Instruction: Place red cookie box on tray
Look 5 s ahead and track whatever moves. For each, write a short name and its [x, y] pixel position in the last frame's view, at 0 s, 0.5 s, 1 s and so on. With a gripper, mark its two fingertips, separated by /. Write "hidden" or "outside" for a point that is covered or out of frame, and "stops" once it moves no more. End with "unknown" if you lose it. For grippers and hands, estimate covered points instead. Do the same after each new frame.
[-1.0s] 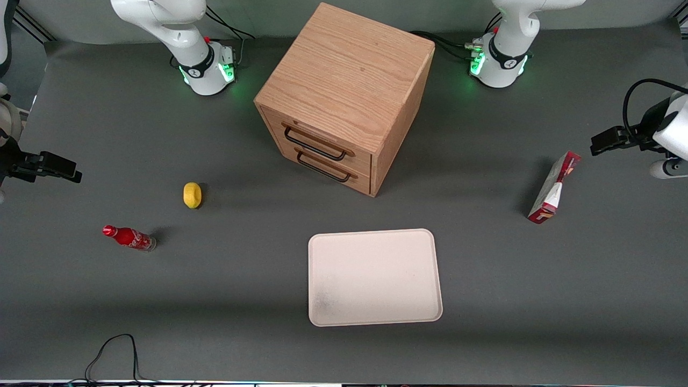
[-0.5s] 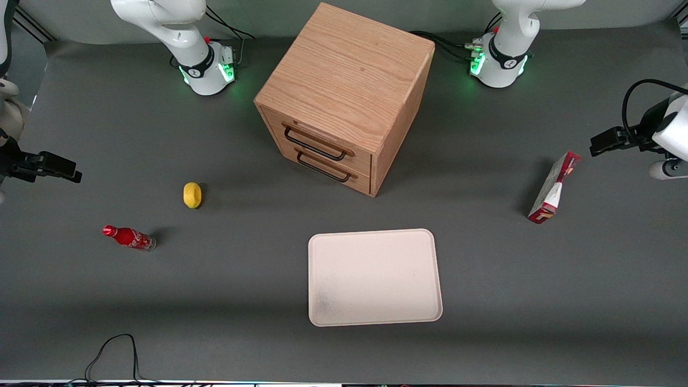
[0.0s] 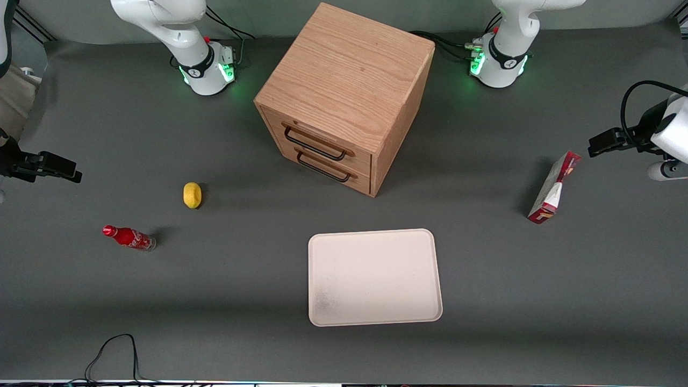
red cookie box: [554, 187] [554, 187] [554, 187] [554, 187] [554, 187] [554, 187] [554, 187] [554, 187] [554, 187] [562, 184] [593, 171]
gripper: [592, 153]/[636, 148] [592, 153]/[636, 149] [592, 153]/[636, 150] [626, 138]/[671, 150] [640, 128]/[682, 146] [592, 158]/[626, 175] [553, 166]/[582, 182] [540, 173]/[566, 188] [541, 175]/[566, 190] [552, 186]/[556, 188] [572, 185]/[573, 186]

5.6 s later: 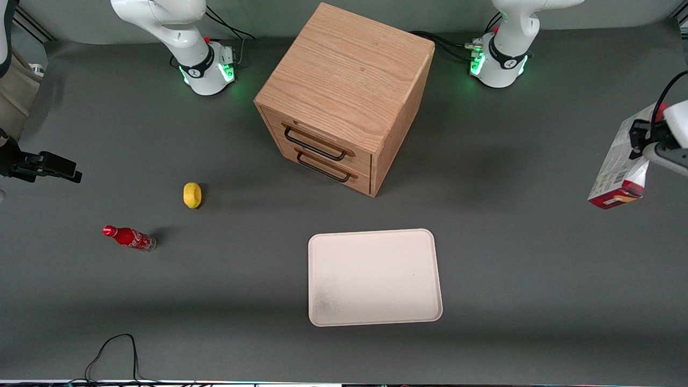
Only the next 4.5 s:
red cookie box: [629, 157] [610, 165] [519, 195] [432, 254] [428, 268] [427, 275] stops
gripper: [634, 155]/[635, 156] [626, 161]/[627, 162] [515, 196]/[516, 196] [431, 258]/[432, 258] [428, 270]/[429, 270] [430, 278]/[431, 278] [420, 278]/[439, 276] [415, 279]/[445, 274] [437, 261]/[473, 257] [527, 206]/[567, 201]

